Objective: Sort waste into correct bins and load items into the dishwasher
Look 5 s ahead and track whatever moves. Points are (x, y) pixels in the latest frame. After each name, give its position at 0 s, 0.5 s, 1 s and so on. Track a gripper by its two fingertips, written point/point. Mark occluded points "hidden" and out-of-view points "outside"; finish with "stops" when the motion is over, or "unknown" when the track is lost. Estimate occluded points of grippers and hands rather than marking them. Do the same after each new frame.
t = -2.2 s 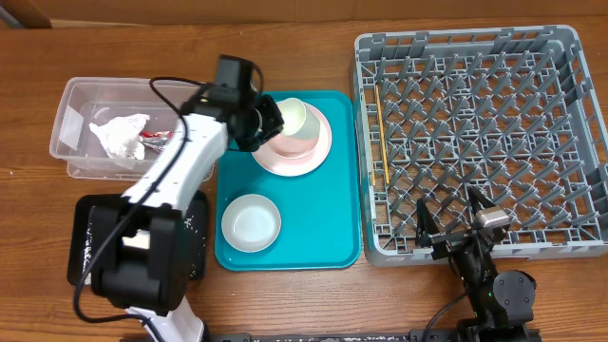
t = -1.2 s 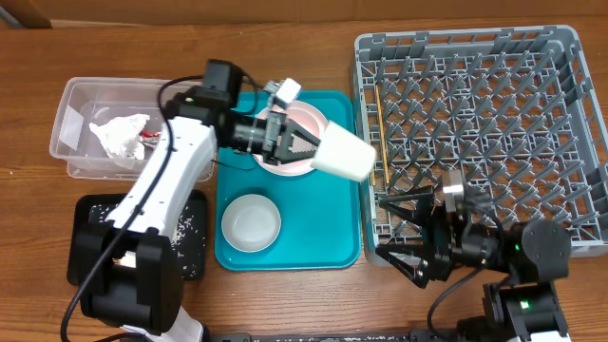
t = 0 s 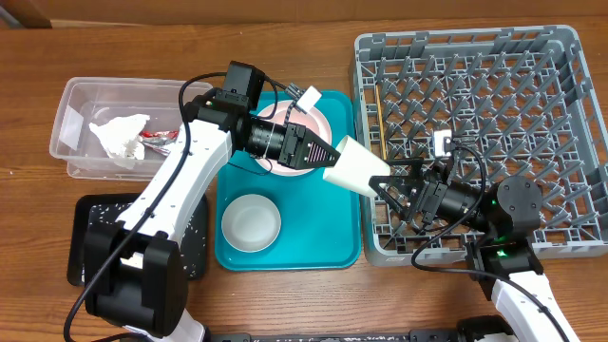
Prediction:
white cup: (356, 167) (356, 167) (358, 166) (357, 164) (357, 161) (357, 161) (364, 156) (393, 148) (433, 151) (432, 169) (441, 189)
robot's left gripper: (343, 159)/(343, 159) (343, 159)/(343, 159) (345, 158)/(345, 158) (346, 157)/(346, 157) (345, 157)/(346, 157) (329, 143)/(330, 143) (300, 132)/(303, 132) (293, 139)/(299, 138) (283, 144)/(308, 143) stops
robot's right gripper: (370, 181)/(374, 165) (370, 183)/(372, 171) (371, 182)/(372, 171) (365, 182)/(366, 171) (366, 179)/(367, 168) (366, 177)/(367, 166) (366, 169)/(373, 164) (403, 137)/(424, 142) (423, 163)/(450, 171) (423, 177)/(451, 185) (436, 195)/(465, 204)

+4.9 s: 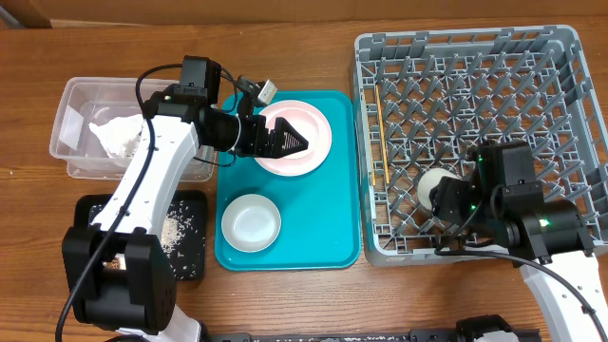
white cup: (439, 189) (450, 187) (456, 192) stops
white bowl: (251, 222) (251, 222) (251, 222) (251, 222) (251, 222) (251, 222) (251, 222) (251, 222) (252, 222) (260, 219) (281, 152)
robot's left gripper: (279, 145)/(306, 144) (278, 147)/(306, 146) (278, 147)/(306, 146) (278, 149)/(306, 147) (255, 144)/(282, 135) (188, 129)/(217, 113) (133, 150)/(167, 124) (129, 153)/(165, 127) stops
robot's right gripper: (433, 194)/(462, 203) (443, 191)/(473, 200) (442, 197)/(472, 205) (435, 196)/(476, 208) (383, 154)/(415, 160) (283, 196)/(311, 185) (229, 257)/(250, 231) (225, 251)/(242, 226) (237, 249)/(246, 237) (244, 242)/(244, 242) (268, 170)/(268, 170)

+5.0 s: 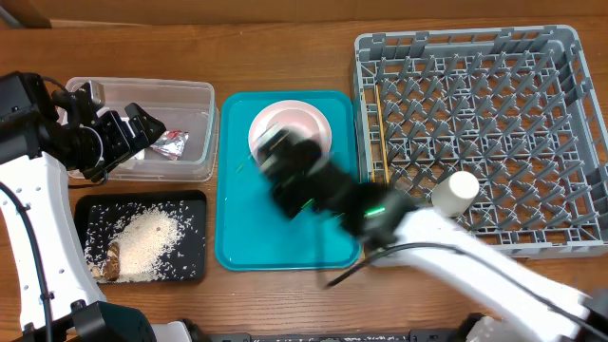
white bowl: (281, 152) (432, 83) (419, 106) (408, 114) (406, 113) hidden hidden hidden hidden (412, 80) (416, 86)
robot's right gripper: (268, 170)/(268, 170) (433, 78)/(434, 78) (445, 94)/(445, 94) (446, 91)/(446, 92) (434, 63)/(438, 67) (371, 96)/(406, 91) (374, 111)/(402, 106) (374, 131)/(383, 129) (365, 100)/(365, 100) (412, 72)/(413, 72) (420, 82)/(420, 82)

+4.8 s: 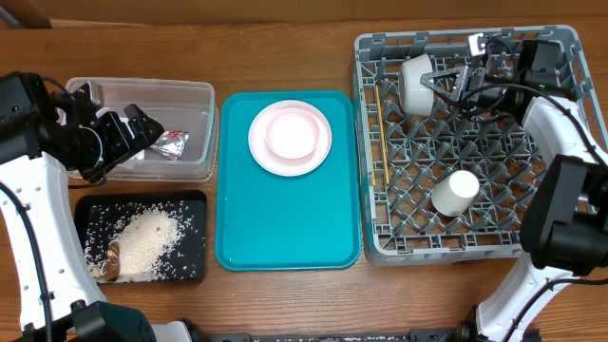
white bowl: (416, 85) (416, 86) (437, 90) (441, 90) (441, 90) (441, 90) (463, 89) (460, 90) (462, 93) stops
robot's right gripper: (421, 81)/(421, 81) (424, 82)/(424, 82) (449, 82)/(449, 84) (506, 85)/(505, 96) (461, 65)/(461, 66) (426, 97)/(426, 97) (446, 93)/(448, 93) (461, 47)/(468, 48) (461, 83)/(468, 84) (460, 90)/(467, 92) (465, 78)/(485, 83)

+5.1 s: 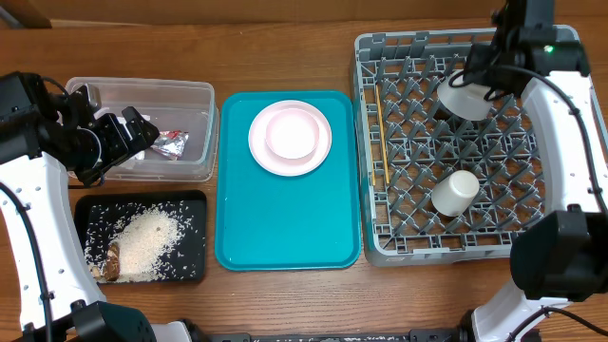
pink bowl: (292, 134) (292, 134) (292, 134) (292, 134) (292, 134) (292, 134) (292, 134) (292, 134) (299, 125) (356, 103) (397, 103)
robot's right gripper: (469, 64)/(489, 68) (466, 83)/(475, 85) (455, 90)/(462, 92) (441, 89)/(456, 92) (352, 101)/(372, 99) (309, 131)/(334, 122) (284, 143)/(309, 131) (273, 169)/(290, 154) (284, 150)/(284, 150) (331, 107)/(331, 107) (414, 100)/(414, 100)

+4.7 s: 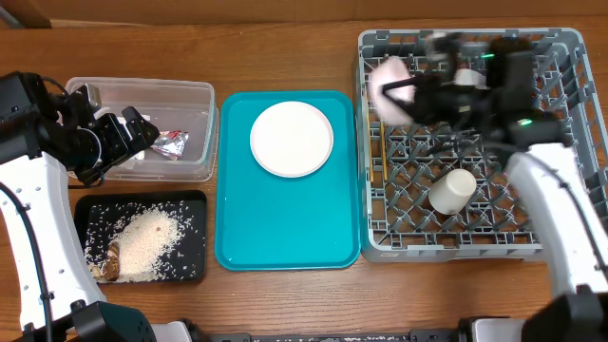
pink bowl: (391, 91) (400, 112) (409, 132) (427, 138) (448, 143) stops
robot's right gripper: (385, 90)/(385, 90) (410, 111)/(410, 111) (413, 118)/(413, 118) (442, 115)/(448, 130) (489, 93)/(510, 116) (451, 98)/(471, 107) (304, 128)/(332, 120) (274, 162)/(301, 150) (278, 175)/(303, 162) (285, 181)/(313, 170) (253, 172)/(281, 158)

